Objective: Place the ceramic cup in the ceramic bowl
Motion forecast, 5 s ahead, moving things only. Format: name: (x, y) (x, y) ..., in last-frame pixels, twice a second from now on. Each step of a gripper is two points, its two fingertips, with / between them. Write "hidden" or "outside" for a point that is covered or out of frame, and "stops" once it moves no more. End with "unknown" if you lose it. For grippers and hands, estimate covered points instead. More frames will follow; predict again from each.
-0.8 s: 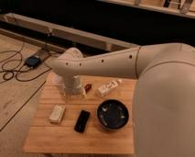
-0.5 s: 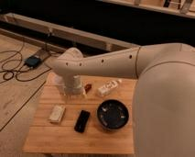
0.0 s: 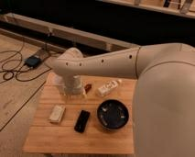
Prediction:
white cup: (61, 84) (61, 84) (61, 84) (61, 84) (61, 84) (61, 84) (61, 84) (61, 84) (61, 85) (63, 86) (71, 86)
robot's right gripper: (67, 104)/(86, 101) (67, 104)/(87, 102) (67, 104)/(87, 102) (67, 104)/(86, 102) (62, 97)/(81, 95) (60, 87)/(77, 84) (59, 83)/(75, 80) (61, 84)/(75, 80) (67, 86)/(72, 85) (69, 85)/(70, 85) (77, 85)/(79, 85)

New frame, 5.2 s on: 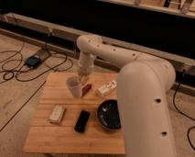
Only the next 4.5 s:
white cup: (75, 87) (88, 92) (101, 100) (107, 104) (108, 105) (109, 106) (113, 108) stops
robot's right gripper: (83, 86)/(84, 86) (97, 93)/(98, 93) (109, 102)/(111, 102) (114, 105)/(115, 105) (112, 107)/(119, 108) (107, 105)/(126, 109) (107, 105)/(126, 109) (108, 103)/(128, 106) (109, 100)/(130, 101) (109, 99)/(130, 100)

